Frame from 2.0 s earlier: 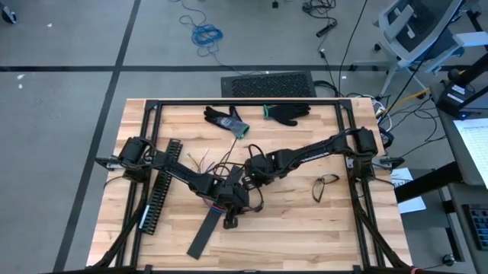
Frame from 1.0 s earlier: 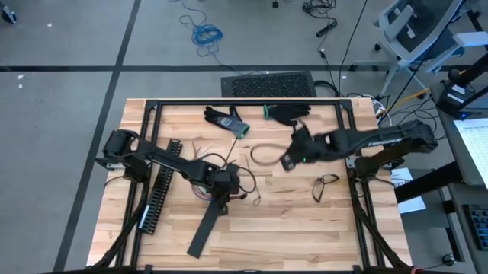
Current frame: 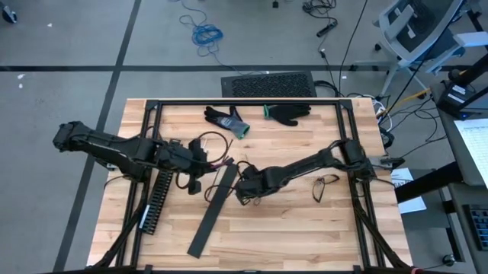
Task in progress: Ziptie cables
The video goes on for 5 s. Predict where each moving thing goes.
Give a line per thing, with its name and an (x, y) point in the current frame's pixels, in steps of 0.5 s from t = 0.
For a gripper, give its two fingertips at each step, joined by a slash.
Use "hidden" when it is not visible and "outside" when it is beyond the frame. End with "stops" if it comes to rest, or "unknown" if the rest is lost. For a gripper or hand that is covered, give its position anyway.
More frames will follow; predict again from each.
multicolored cable bundle: (202, 158) (202, 157) (202, 156) (203, 156) (202, 156) (201, 156) (205, 159) (214, 164) (215, 163) (217, 164) (216, 167)
looped black zip tie: (253, 185) (254, 183) (253, 181) (251, 180) (248, 159) (244, 132) (251, 133) (241, 136) (239, 135) (239, 135) (234, 141)
robot's left gripper: (216, 168)/(216, 169) (214, 168)/(214, 169) (214, 167)/(214, 169) (214, 165)/(214, 165) (204, 158)/(204, 159) (209, 163)/(209, 164) (218, 165)/(218, 166) (219, 171)/(219, 172) (220, 170)/(220, 171) (220, 173)/(220, 174) (220, 174)/(219, 175)
robot's right gripper: (251, 187)/(254, 185) (255, 184)/(258, 183) (253, 188)/(256, 187) (253, 186)/(253, 186) (261, 155)/(261, 155) (242, 135)/(242, 135) (248, 136)/(248, 136) (239, 146)/(239, 146) (238, 145)/(238, 145) (238, 142)/(238, 142) (230, 149)/(230, 149)

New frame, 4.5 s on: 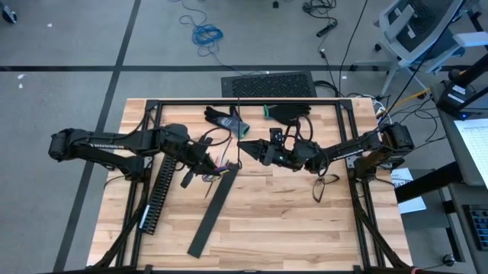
multicolored cable bundle: (217, 164) (216, 167) (216, 170) (212, 173) (208, 176) (206, 176) (205, 175) stops
looped black zip tie: (239, 135) (234, 141) (230, 147) (224, 149) (219, 151) (222, 157) (223, 159) stops
straight black zip tie: (217, 169) (219, 170) (220, 171) (219, 176) (217, 180) (217, 181) (216, 182) stops
robot's left gripper: (220, 173)/(220, 174) (220, 174)/(219, 175) (215, 179)/(215, 180) (208, 179)/(208, 180) (209, 179)/(209, 180) (206, 180)/(206, 181) (206, 181)/(205, 182) (200, 174)/(199, 175) stops
robot's right gripper: (238, 142)/(238, 142) (230, 149)/(230, 149) (229, 155)/(229, 155) (228, 156)/(228, 156) (217, 158)/(217, 158) (217, 159)/(217, 159) (226, 153)/(226, 153) (245, 170)/(245, 170) (225, 165)/(226, 160) (219, 169)/(219, 164) (213, 171)/(213, 166)

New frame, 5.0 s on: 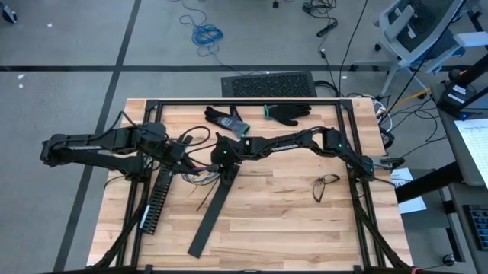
looped black zip tie: (222, 163) (215, 167) (207, 172) (200, 176) (195, 178) (197, 177) (198, 175) (199, 174) (200, 174) (200, 174) (206, 169)
straight black zip tie: (213, 183) (215, 183) (216, 183) (217, 183) (217, 183) (220, 183) (226, 175) (233, 166) (237, 161) stops
robot's right gripper: (213, 171)/(213, 166) (214, 174)/(214, 169) (214, 170)/(215, 170) (235, 147)/(235, 147) (218, 160)/(219, 157) (221, 165)/(223, 162) (248, 151)/(249, 148) (220, 164)/(222, 160) (215, 166)/(217, 162) (219, 172)/(220, 168) (223, 168)/(223, 168)

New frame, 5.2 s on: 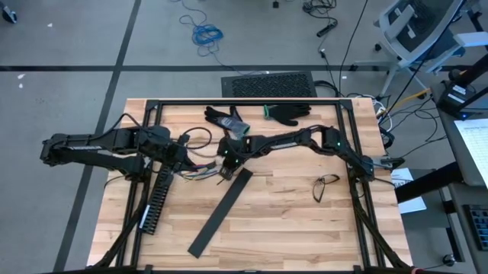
multicolored cable bundle: (198, 169) (198, 167) (198, 166) (202, 165) (206, 165) (208, 164) (209, 164) (210, 164) (210, 165) (212, 167) (216, 169)
looped black zip tie: (209, 165) (227, 141) (244, 116) (240, 119) (231, 130) (225, 135) (225, 132) (224, 129) (223, 132) (223, 133) (223, 141)
robot's left gripper: (198, 169)/(198, 170) (194, 169)/(194, 170) (196, 167)/(196, 168) (210, 165)/(210, 166) (217, 168)/(217, 169) (216, 167)/(216, 168) (217, 165)/(217, 166) (220, 162)/(220, 163) (221, 162)/(220, 163) (225, 165)/(225, 166) (229, 163)/(229, 164)
robot's right gripper: (224, 163)/(224, 163) (250, 147)/(250, 147) (255, 120)/(255, 120) (236, 136)/(236, 136) (230, 150)/(230, 150) (231, 147)/(231, 147) (232, 144)/(232, 144) (229, 142)/(229, 142) (228, 147)/(228, 147) (227, 147)/(227, 147) (225, 155)/(225, 155)

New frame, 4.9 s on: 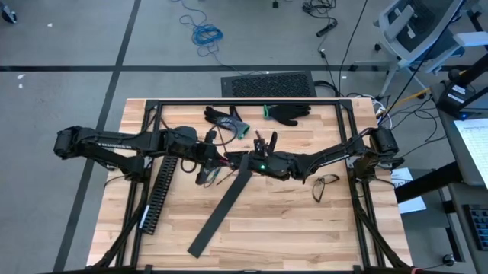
multicolored cable bundle: (216, 169) (219, 169) (222, 170) (224, 169) (227, 172) (227, 174) (227, 177) (229, 181) (231, 184) stops
looped black zip tie: (223, 141) (223, 139) (224, 137) (219, 140) (209, 137) (210, 135) (211, 135) (217, 142) (228, 155) (234, 161) (237, 163)
straight black zip tie: (242, 164) (242, 164) (242, 164) (242, 164) (242, 164) (244, 162) (249, 156) stops
robot's left gripper: (230, 163)/(230, 163) (225, 173)/(225, 173) (231, 171)/(231, 172) (232, 167)/(232, 168) (234, 165)/(234, 166) (233, 164)/(233, 169) (230, 164)/(228, 176) (219, 167)/(218, 178) (211, 159)/(211, 170) (210, 157)/(211, 168) (210, 154)/(211, 166)
robot's right gripper: (225, 154)/(225, 154) (227, 148)/(227, 148) (227, 147)/(227, 147) (222, 151)/(222, 151) (221, 151)/(221, 151) (221, 152)/(221, 152) (220, 154)/(220, 154) (223, 156)/(223, 156) (234, 167)/(234, 167) (234, 169)/(234, 169) (224, 162)/(230, 158)

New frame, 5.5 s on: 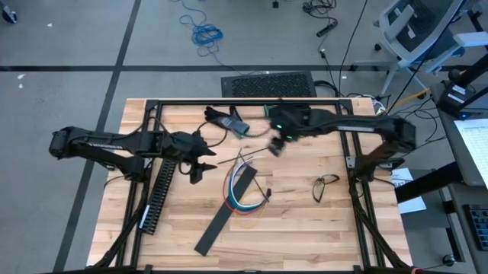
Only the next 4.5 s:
multicolored cable bundle: (246, 193) (246, 193) (246, 193) (246, 193) (246, 193) (247, 189) (248, 180) (241, 163) (234, 163) (232, 158)
looped black zip tie: (254, 178) (254, 178) (254, 178) (254, 178) (253, 178) (252, 175) (250, 164) (241, 144) (237, 143) (234, 137)
straight black zip tie: (249, 155) (249, 155) (249, 155) (249, 155) (249, 155) (248, 154) (247, 153) (242, 151) (241, 149) (239, 147)
robot's left gripper: (216, 155)/(217, 166) (238, 174)/(240, 183) (244, 184)/(245, 193) (236, 183)/(237, 193) (228, 183)/(227, 194) (227, 181)/(225, 192) (227, 174)/(227, 184) (229, 150)/(230, 162) (231, 130)/(232, 141) (232, 131)/(232, 136)
robot's right gripper: (273, 142)/(279, 134) (264, 182)/(270, 181) (271, 193)/(278, 191) (264, 192)/(270, 192) (264, 190)/(271, 190) (272, 191)/(273, 191) (271, 162)/(272, 162) (259, 138)/(261, 138) (242, 133)/(243, 133) (240, 127)/(241, 127)

